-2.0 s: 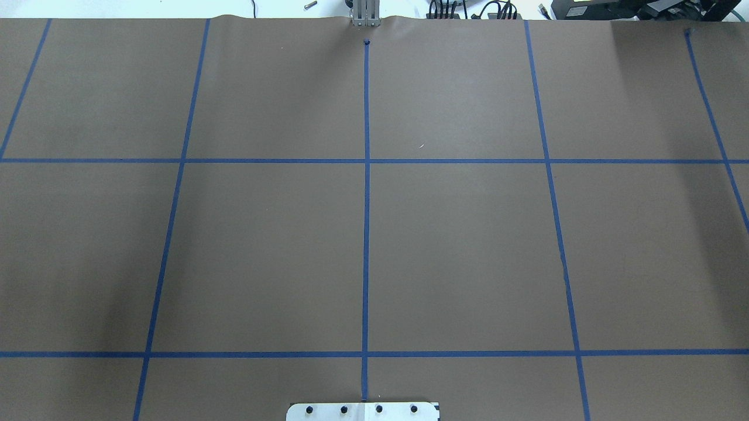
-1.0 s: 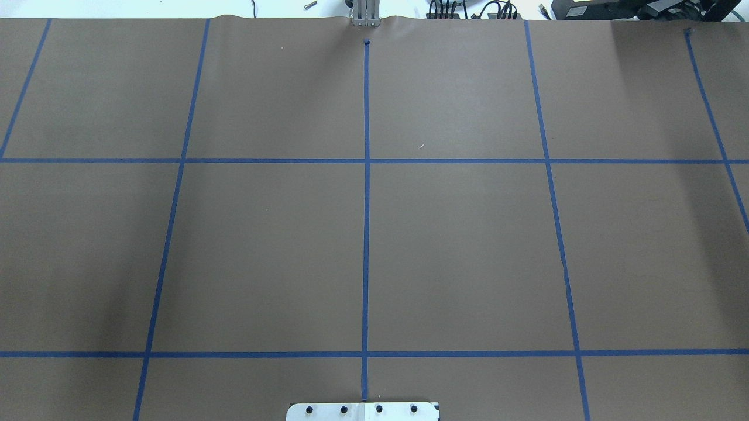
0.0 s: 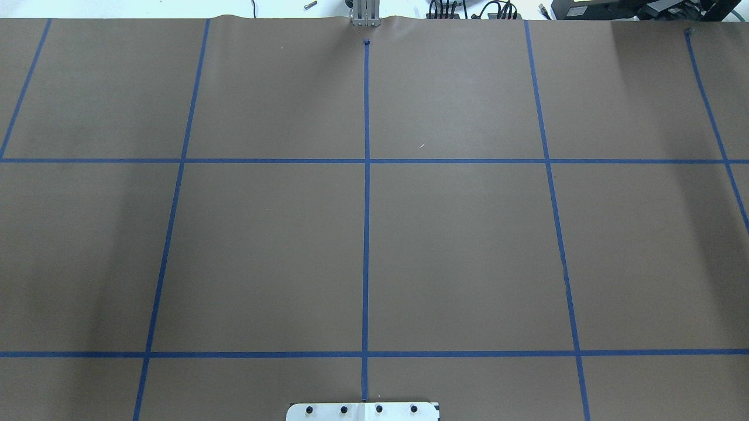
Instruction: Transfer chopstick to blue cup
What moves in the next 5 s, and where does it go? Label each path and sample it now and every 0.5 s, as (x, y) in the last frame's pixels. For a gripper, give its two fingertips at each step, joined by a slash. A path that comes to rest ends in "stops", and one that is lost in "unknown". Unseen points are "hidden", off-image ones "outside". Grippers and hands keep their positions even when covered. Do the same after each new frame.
blue cup: hidden hidden hidden hidden hidden hidden hidden hidden (2, 78) (84, 54) (223, 68)
robot's left gripper: outside outside outside outside outside outside outside outside outside (39, 39)/(42, 39) (207, 57)/(210, 56)

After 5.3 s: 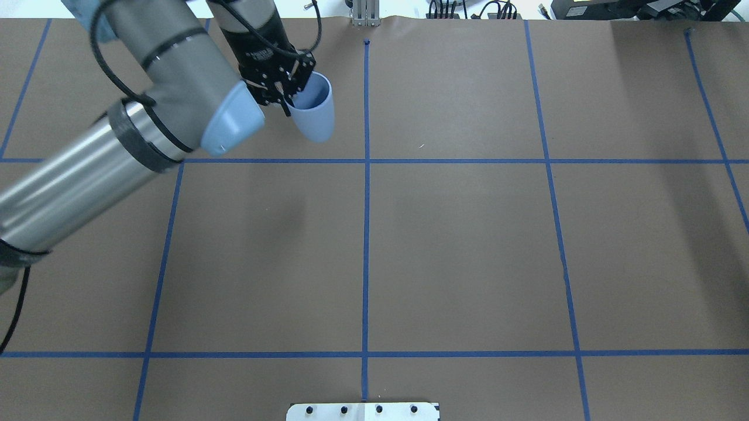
blue cup: (311, 106) (351, 166) (359, 176) (364, 182) stops
robot's left gripper: (289, 115)/(291, 114) (334, 175)/(336, 174) (341, 182)/(343, 181) (345, 189)/(347, 188) (348, 191)/(357, 187) (318, 155)/(363, 136) (235, 114)/(284, 94) (202, 97)/(253, 79) (189, 84)/(241, 64) (182, 83)/(233, 63) (173, 85)/(225, 64)

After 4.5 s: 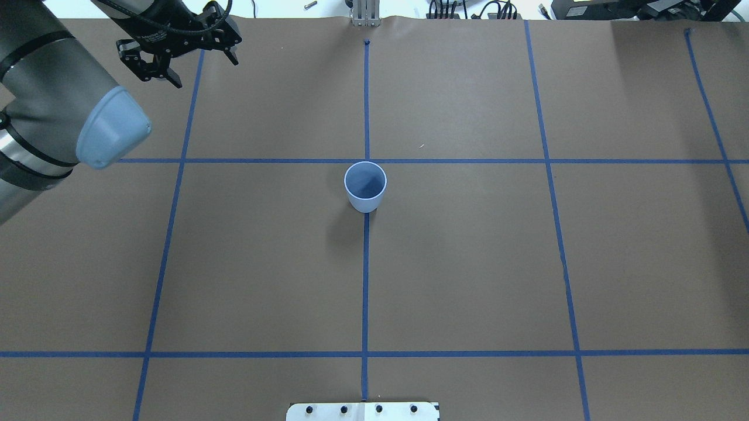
robot's left gripper: (182, 83)/(233, 63) (173, 85)/(226, 64) (168, 86)/(222, 64) (163, 87)/(218, 65) (156, 83)/(211, 60) (145, 74)/(201, 50) (144, 74)/(200, 50) (144, 75)/(200, 51) (139, 81)/(195, 57) (130, 89)/(184, 65) (77, 79)/(134, 60)

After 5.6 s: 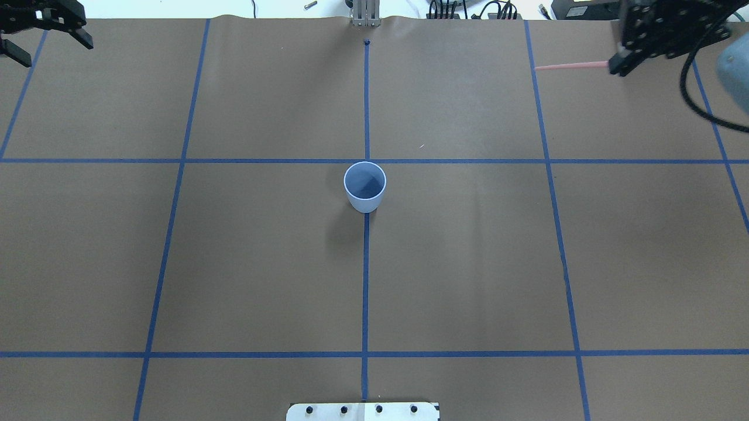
pink chopstick: (578, 66) (456, 116) (397, 158) (381, 170) (366, 181) (364, 188) (364, 194) stops
robot's left gripper: (32, 61)/(89, 45) (27, 59)/(83, 42) (24, 60)/(80, 41) (25, 62)/(80, 44) (21, 67)/(76, 50) (20, 68)/(75, 51) (19, 68)/(74, 50) (13, 74)/(68, 57) outside/(23, 74) outside outside
robot's right gripper: (609, 71)/(615, 72) (463, 125)/(469, 128) (397, 167)/(403, 170) (374, 180)/(380, 183) (359, 186)/(365, 188) (362, 191)/(367, 193) (359, 196)/(366, 199) (365, 164)/(409, 182) (485, 119)/(536, 128) (655, 92)/(707, 82) outside

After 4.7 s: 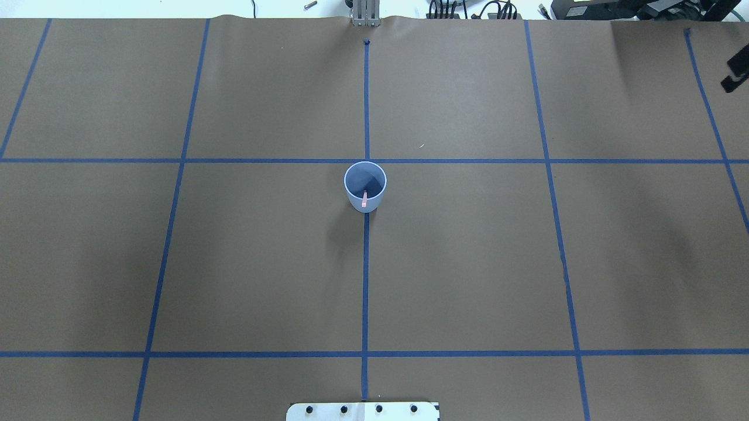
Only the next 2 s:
robot's right gripper: (731, 89)/outside outside outside outside outside

